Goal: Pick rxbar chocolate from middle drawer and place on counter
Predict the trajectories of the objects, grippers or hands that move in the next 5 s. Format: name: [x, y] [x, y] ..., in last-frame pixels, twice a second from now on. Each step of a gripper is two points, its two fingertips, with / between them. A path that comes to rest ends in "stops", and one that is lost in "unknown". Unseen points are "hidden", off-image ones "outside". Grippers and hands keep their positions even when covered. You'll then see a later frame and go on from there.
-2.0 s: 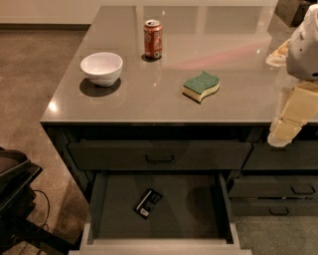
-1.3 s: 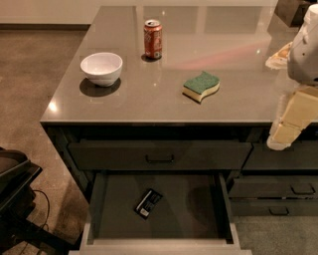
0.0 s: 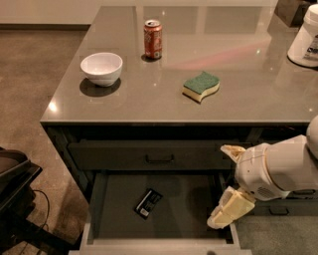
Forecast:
robot gripper: [222, 148]/[211, 225] [220, 158]/[207, 233] [212, 189]/[198, 248] [206, 210]/[191, 253] [205, 209]/[188, 253] [196, 192]/[174, 245] [193, 187]/[169, 242] [190, 183]/[165, 235] [186, 181]/[160, 230] [181, 180]/[156, 228] [168, 177]/[146, 226]

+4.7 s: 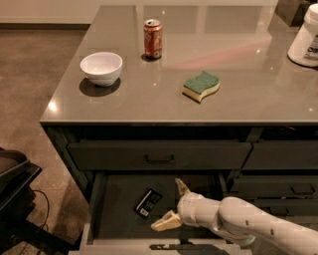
robot gripper: [176, 179]/[152, 227] [164, 177]/[142, 225] [158, 176]/[138, 224] [160, 176]/[138, 220] [163, 176]/[140, 219] [165, 177]/[143, 219] [167, 179]/[145, 219] [162, 181]/[139, 220] [160, 182]/[137, 220] stops

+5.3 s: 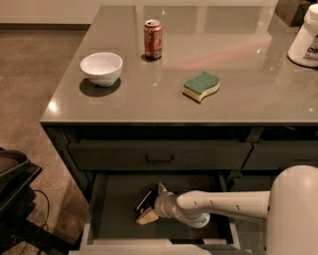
black rxbar chocolate bar: [149, 204] [149, 204] [149, 203] [149, 202] [149, 202] [145, 203] [147, 204] [158, 209] [168, 216] [169, 210] [169, 205]
yellow cloth: hidden hidden hidden hidden hidden hidden [236, 1] [189, 9] [74, 8] [80, 42] hidden
robot gripper: [160, 183]/[137, 222] [158, 184]/[137, 222] [156, 184]/[137, 221] [155, 185]/[137, 220] [155, 185]/[137, 220] [150, 192]/[140, 214] [152, 193]/[141, 215] [163, 197]/[151, 222] [174, 203]/[160, 230] [175, 196]/[161, 224] [174, 191]/[161, 219]

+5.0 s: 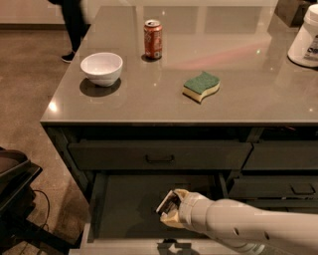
black rxbar chocolate bar: [169, 205] [168, 193] [167, 182] [164, 165] [157, 134] [154, 125] [142, 106] [132, 89] [129, 83] [128, 80] [127, 77]
robot gripper: [174, 191]/[161, 219] [172, 178]/[161, 210] [170, 165]/[160, 200] [165, 145]/[158, 185] [155, 113]/[152, 155] [151, 104]/[150, 146] [136, 86]/[139, 126] [126, 69]/[131, 107] [124, 63]/[129, 100] [123, 61]/[128, 97] [122, 59]/[127, 95]

